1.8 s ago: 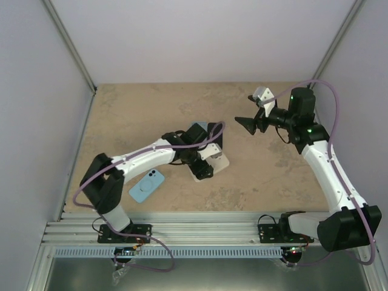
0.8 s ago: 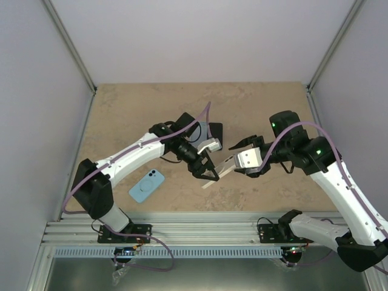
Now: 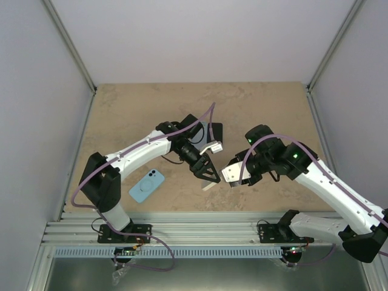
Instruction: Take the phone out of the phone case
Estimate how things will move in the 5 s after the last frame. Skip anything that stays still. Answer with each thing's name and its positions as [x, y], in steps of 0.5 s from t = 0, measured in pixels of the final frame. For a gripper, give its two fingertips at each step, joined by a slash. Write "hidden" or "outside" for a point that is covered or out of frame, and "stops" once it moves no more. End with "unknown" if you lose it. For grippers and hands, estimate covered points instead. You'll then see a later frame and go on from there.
cream phone case: [220, 176] [220, 178] [219, 178] [214, 174] [212, 168] [212, 167] [212, 168] [210, 151] [200, 117] [189, 82] [196, 88]
dark phone with black screen: [220, 176] [220, 178] [219, 178] [214, 174] [212, 168] [212, 168] [212, 169] [210, 152] [200, 117] [189, 82] [196, 88]
robot's left gripper: [216, 175]/[219, 181] [217, 177]/[219, 182] [215, 173]/[218, 179] [199, 143]/[199, 159] [192, 152]/[192, 166] [200, 163]/[199, 174] [202, 164]/[202, 169] [200, 154]/[201, 156] [182, 113]/[183, 113] [176, 92]/[175, 92] [187, 98]/[186, 98]
robot's right gripper: [230, 178]/[226, 169] [228, 178]/[224, 171] [225, 174]/[224, 171] [223, 175]/[223, 172] [222, 167]/[222, 164] [221, 169]/[221, 166] [220, 170]/[220, 168] [220, 168]/[218, 144] [229, 117]/[234, 97] [224, 96]/[228, 89] [204, 89]/[206, 86]

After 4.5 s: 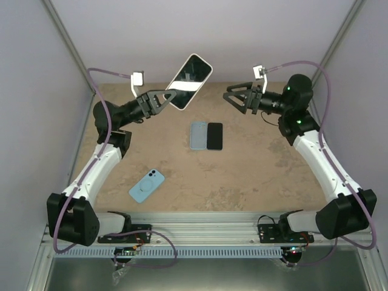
cream phone case: [189, 82] [196, 88] [202, 94] [208, 97] [219, 109] [219, 119] [218, 122] stops
dark phone with black screen: [189, 82] [196, 88] [202, 94] [208, 97] [219, 109] [219, 119] [218, 122] stops
robot's left gripper: [176, 92]/[175, 92] [187, 98]/[186, 98] [190, 103]/[190, 103] [191, 107]/[192, 107] [188, 120]/[192, 125] [193, 132]/[195, 138] [197, 137]/[197, 141] [197, 137]/[197, 139] [198, 138]/[198, 139] stops
robot's right gripper: [224, 95]/[227, 89] [204, 89]/[206, 86] [203, 86]/[204, 86] [213, 87]/[213, 87] [219, 104]/[220, 104] [219, 113]/[219, 112] [217, 116]/[217, 115] stops

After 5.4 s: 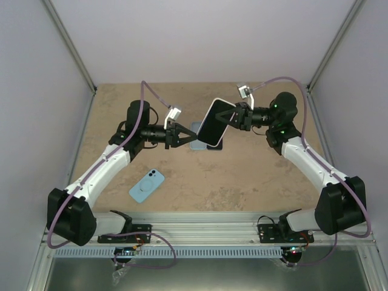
cream phone case: [216, 122] [212, 125] [210, 129] [208, 133] [210, 133] [210, 131] [211, 129] [211, 127] [208, 128] [205, 129] [202, 125]
dark phone with black screen: [216, 122] [212, 125] [210, 129] [208, 133] [210, 133] [210, 131] [211, 129] [211, 127] [208, 128] [205, 129] [202, 124]
robot's left gripper: [196, 136]/[197, 137] [196, 136]/[197, 138] [196, 138]/[197, 141] [198, 143]/[198, 145] [198, 145]/[199, 146] [199, 139]/[199, 140] [198, 137]/[199, 138] [198, 136]/[199, 137] [199, 133]/[200, 136] [200, 135]/[200, 137] [200, 133]/[200, 133]
robot's right gripper: [215, 116]/[215, 115] [211, 119]/[211, 118] [208, 124]/[208, 123] [204, 129]/[203, 128] [204, 130]/[203, 128] [209, 132]/[207, 130] [214, 127]/[214, 125] [215, 123]/[215, 123] [211, 125]/[211, 124] [208, 127]/[207, 126] [207, 124]/[206, 122]

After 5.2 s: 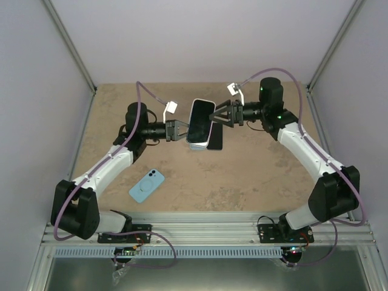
cream phone case: [201, 122] [194, 122] [184, 124] [184, 125] [184, 125] [183, 125] [183, 125] [181, 125] [180, 126] [177, 124] [176, 121]
dark phone with black screen: [201, 122] [194, 122] [185, 123] [185, 124] [185, 124] [185, 123] [185, 121] [188, 113] [195, 104] [218, 114] [235, 130]
robot's left gripper: [196, 129]/[196, 129] [190, 128]/[191, 127] [181, 130]/[182, 129] [182, 131]/[183, 130] [183, 130]/[184, 129] [183, 129]/[184, 127] [183, 128]/[184, 126] [182, 125]/[183, 124] [178, 133]/[179, 132] [174, 127]/[175, 126] [173, 126]/[174, 125]
robot's right gripper: [210, 117]/[210, 112] [211, 106]/[220, 94] [192, 129]/[202, 110] [182, 140]/[190, 121] [182, 136]/[188, 121] [184, 132]/[186, 127] [185, 128]/[185, 126] [186, 124]/[187, 121] [195, 105]/[196, 103] [225, 115]/[226, 113] [235, 134]/[236, 132]

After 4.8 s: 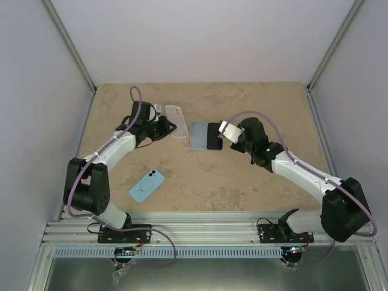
cream phone case: [177, 121] [175, 120] [173, 119] [173, 119] [173, 120] [173, 120] [173, 121] [174, 122] [174, 123] [175, 127] [176, 133]
dark phone with black screen: [233, 129] [238, 133] [239, 136] [237, 138] [236, 139] [235, 139] stops
robot's left gripper: [174, 128]/[176, 127] [173, 126]/[174, 125] [170, 125]/[172, 124] [170, 125]/[171, 124] [170, 126]/[171, 125] [171, 127]/[172, 126] [171, 127]/[172, 126] [170, 127]/[171, 125] [171, 127]/[172, 126] [173, 132]/[174, 131] [172, 139]/[174, 138]
robot's right gripper: [233, 130]/[233, 129] [236, 134]/[237, 133] [237, 139]/[237, 137] [234, 143]/[235, 141] [230, 149]/[231, 146] [230, 152]/[232, 147] [231, 149]/[233, 142] [227, 150]/[229, 136] [225, 160]/[226, 140] [224, 147]/[231, 125] [228, 143]/[238, 123]

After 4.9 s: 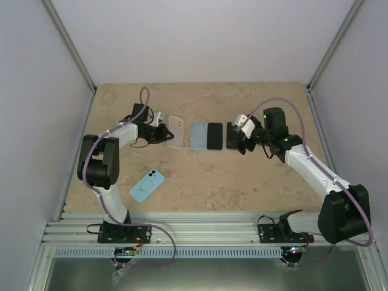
phone in light blue case with ring: [147, 186] [147, 186] [147, 186] [147, 186] [147, 186] [147, 186] [147, 186] [147, 185] [148, 185] [155, 181] [174, 169]
robot's left gripper: [172, 137]/[173, 137] [173, 139]/[175, 138] [174, 138]/[175, 137] [169, 140]/[177, 136] [153, 129]/[171, 127] [142, 147]/[161, 155] [139, 178]/[154, 192] [139, 180]/[153, 195] [141, 181]/[152, 194] [149, 176]/[160, 188] [169, 162]/[178, 175]

